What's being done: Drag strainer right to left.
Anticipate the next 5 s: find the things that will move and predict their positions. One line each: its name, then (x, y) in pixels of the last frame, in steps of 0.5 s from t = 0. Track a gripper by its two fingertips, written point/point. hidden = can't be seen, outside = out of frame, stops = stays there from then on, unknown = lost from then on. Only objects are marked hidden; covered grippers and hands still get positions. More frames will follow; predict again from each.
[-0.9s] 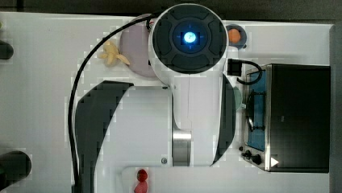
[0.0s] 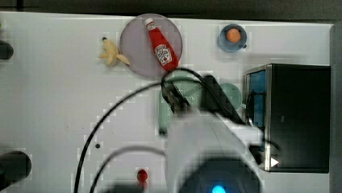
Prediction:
green oval strainer: (181, 109) (181, 109) (181, 109) (178, 111) (170, 108) (159, 111) (152, 112) (140, 116) (128, 120) (115, 117) (97, 114)
gripper: (196, 127)/(174, 95) (184, 134)/(175, 112) (175, 128)/(173, 106) (165, 125)/(164, 104) (161, 125)/(159, 104) (146, 129)/(142, 108) (136, 127)/(135, 105) (122, 134)/(123, 112) (109, 133)/(109, 111) (98, 129)/(100, 107) (79, 124)/(80, 102)

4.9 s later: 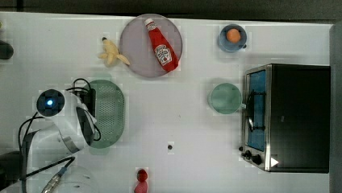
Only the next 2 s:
green oval strainer: (101, 114) (85, 115) (72, 117) (68, 117) (68, 117)
gripper: (83, 123)/(84, 102) (66, 127)/(68, 105) (55, 128)/(57, 107) (73, 131)/(71, 109) (111, 105)/(99, 75)

